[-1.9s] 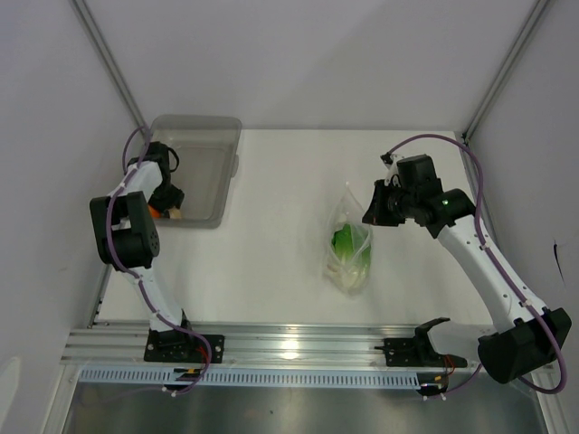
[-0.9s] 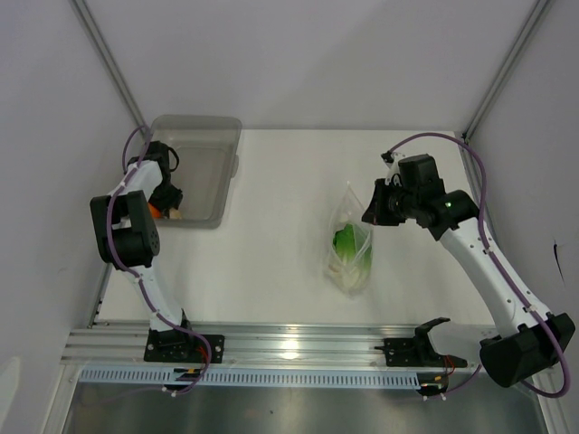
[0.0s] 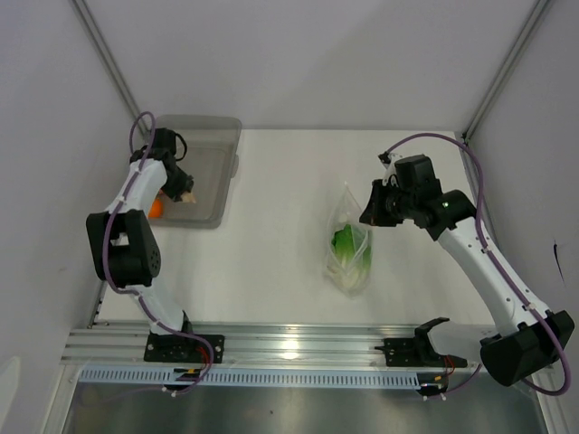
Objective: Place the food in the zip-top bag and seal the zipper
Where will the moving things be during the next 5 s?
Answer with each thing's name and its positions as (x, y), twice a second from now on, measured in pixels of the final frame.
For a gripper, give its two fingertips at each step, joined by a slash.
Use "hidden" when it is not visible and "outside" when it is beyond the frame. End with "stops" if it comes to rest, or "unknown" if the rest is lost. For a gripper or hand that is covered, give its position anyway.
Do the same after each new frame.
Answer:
beige garlic bulb: (187, 196) (237, 173) (309, 200) (335, 222) (332, 255) (331, 259) (334, 259) (332, 259) stops
robot's left gripper: (183, 198)/(188, 193) (231, 177)/(239, 172) (301, 202)/(310, 199) (326, 222)/(336, 221) (321, 229)/(349, 226) (300, 212)/(330, 210) (211, 199)/(239, 184) (165, 198)/(189, 178) (137, 202)/(158, 182) (140, 216)/(159, 197) (143, 224)/(161, 205)
robot's right gripper: (361, 219)/(361, 219) (359, 220)/(359, 220) (351, 219)/(351, 219) (351, 218)/(351, 218) (351, 215)/(351, 215) (354, 215)/(354, 215) (355, 218)/(355, 218) (349, 218)/(349, 218) stops

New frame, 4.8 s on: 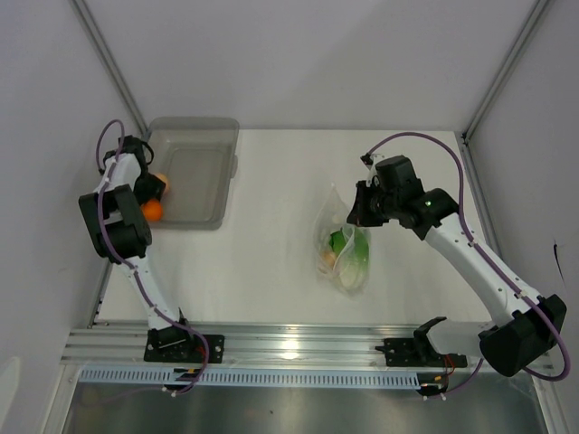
orange: (150, 210) (155, 208) (160, 207) (215, 191) (282, 199) (316, 214) (330, 226) (332, 232) (333, 239) stops
robot's left gripper: (139, 220)/(157, 202) (146, 223)/(160, 207) (154, 221)/(168, 204) (197, 189)/(214, 172) (283, 205)/(305, 202) (320, 223)/(340, 227) (322, 228)/(345, 231) (316, 229)/(340, 232) (315, 228)/(344, 233) (263, 184)/(293, 181) (187, 191)/(213, 174)

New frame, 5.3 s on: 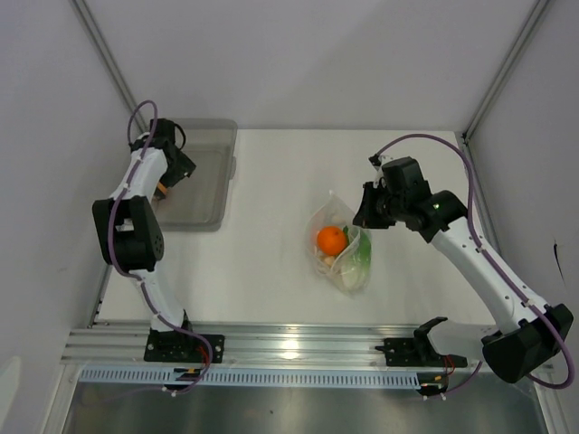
peach: (155, 187) (155, 187) (155, 187) (155, 188) (154, 193) (156, 196) (175, 189) (223, 176) (292, 197) (326, 235) (327, 241)
robot's left gripper: (165, 196)/(186, 178) (139, 196)/(155, 174) (148, 202)/(163, 180) (148, 201)/(161, 179) (146, 206)/(157, 184) (148, 205)/(156, 186) (163, 205)/(171, 186) (215, 184)/(231, 165) (285, 196)/(305, 187) (316, 232)/(338, 227) (314, 233)/(342, 227)

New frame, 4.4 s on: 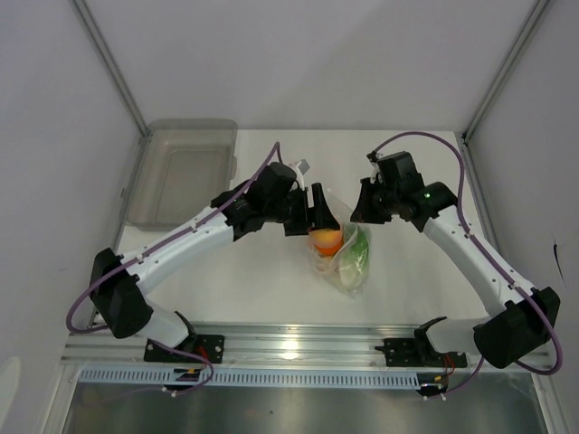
clear zip-top bag: (337, 244) (338, 244) (339, 244) (340, 244) (344, 244) (349, 244) (335, 240) (344, 257) stops
orange: (328, 242) (329, 241) (330, 240) (331, 239) (337, 239) (344, 240) (337, 231) (347, 243) stops
peach: (326, 233) (327, 240) (328, 247) (329, 253) (336, 257) (343, 260) (326, 252) (331, 269) (330, 267) stops
green and white lettuce: (353, 258) (353, 258) (354, 258) (355, 258) (357, 258) (359, 259) (336, 252) (347, 273) stops
robot's left gripper: (316, 231)/(338, 226) (314, 233)/(340, 228) (307, 230)/(336, 226) (289, 216)/(315, 216) (311, 226)/(322, 226) (333, 230)/(333, 230) (344, 221)/(344, 221) (339, 236)/(339, 236) (335, 239)/(350, 244) (335, 242)/(352, 249) (334, 242)/(355, 253)
robot's right gripper: (352, 218)/(352, 218) (354, 217)/(354, 217) (355, 218)/(355, 218) (356, 218)/(356, 218) (358, 219)/(358, 219) (357, 219)/(357, 219) (341, 218)/(341, 218) (346, 236)/(346, 236) (348, 234)/(348, 234) (348, 232)/(348, 232) (351, 227)/(351, 227)

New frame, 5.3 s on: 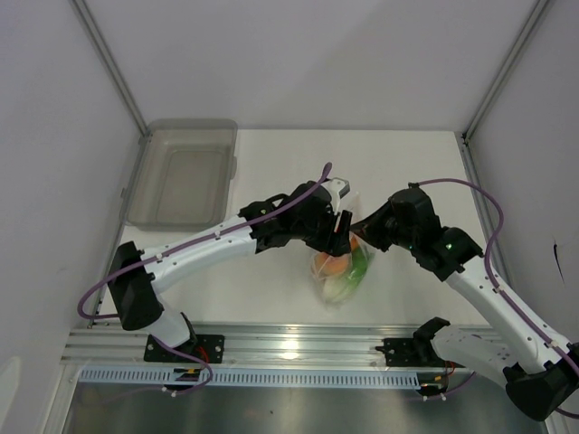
clear zip-top bag: (343, 256) (343, 254) (340, 252) (313, 255) (301, 272) (294, 289) (288, 292) (283, 294) (281, 295) (280, 293) (293, 279)
orange: (346, 241) (346, 239) (342, 237) (319, 239) (315, 255) (312, 273) (308, 276) (305, 279) (306, 282) (305, 281) (316, 272)
peach: (332, 262) (333, 262) (331, 261) (310, 267) (298, 285) (289, 305) (283, 309) (278, 310) (276, 311) (275, 310) (285, 294)
green and white lettuce: (346, 272) (347, 272) (346, 271) (314, 273) (306, 292) (301, 311) (296, 312) (292, 312) (290, 314) (290, 312) (309, 295)
robot's left gripper: (331, 241)/(350, 250) (338, 246)/(338, 247) (328, 241)/(328, 241) (316, 246)/(316, 246) (299, 263)/(299, 263) (287, 280)/(287, 280) (282, 286)/(282, 286) (282, 285)/(282, 285) (281, 284)/(281, 284) (278, 284)/(278, 284) (279, 273)/(279, 273)
robot's right gripper: (351, 227)/(351, 227) (350, 224)/(354, 229) (364, 215)/(379, 222) (351, 225)/(361, 225) (346, 230)/(356, 223) (341, 241)/(345, 226) (331, 259)/(327, 239) (323, 262)/(318, 248) (316, 266)/(313, 260) (317, 261)/(315, 256) (320, 253)/(320, 253)

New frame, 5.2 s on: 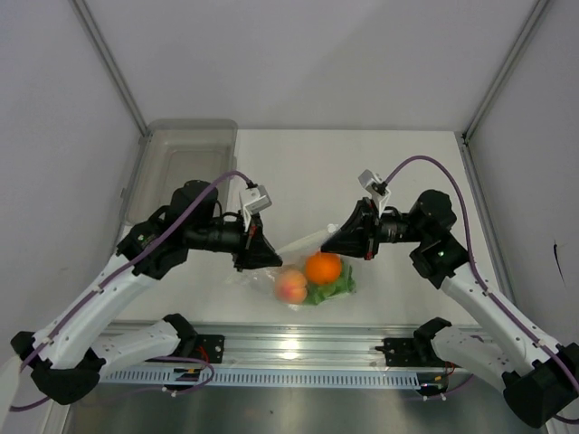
orange: (322, 268) (312, 274) (311, 276) (311, 278) (311, 278) (311, 278) (311, 278) (311, 278) (312, 277) (319, 273) (323, 269)
green and white lettuce: (319, 285) (317, 287) (317, 289) (317, 289) (317, 289) (317, 289) (317, 289) (317, 289) (318, 289) (330, 283) (335, 280)
robot's left gripper: (282, 261)/(282, 261) (293, 249)/(296, 253) (294, 236)/(304, 251) (306, 233)/(314, 247) (318, 238)/(322, 245) (320, 239)/(322, 243) (320, 241)/(320, 242) (319, 244)/(319, 244) (319, 244)/(320, 245) (318, 246)/(318, 246) (304, 248)/(304, 249)
robot's right gripper: (320, 247)/(320, 247) (312, 253)/(312, 253) (312, 258)/(312, 258) (311, 261)/(311, 261) (311, 260)/(311, 260) (311, 259)/(311, 259) (310, 260)/(310, 260) (311, 263)/(311, 260) (312, 255)/(312, 255) (316, 248)/(316, 248) (326, 241)/(326, 241)

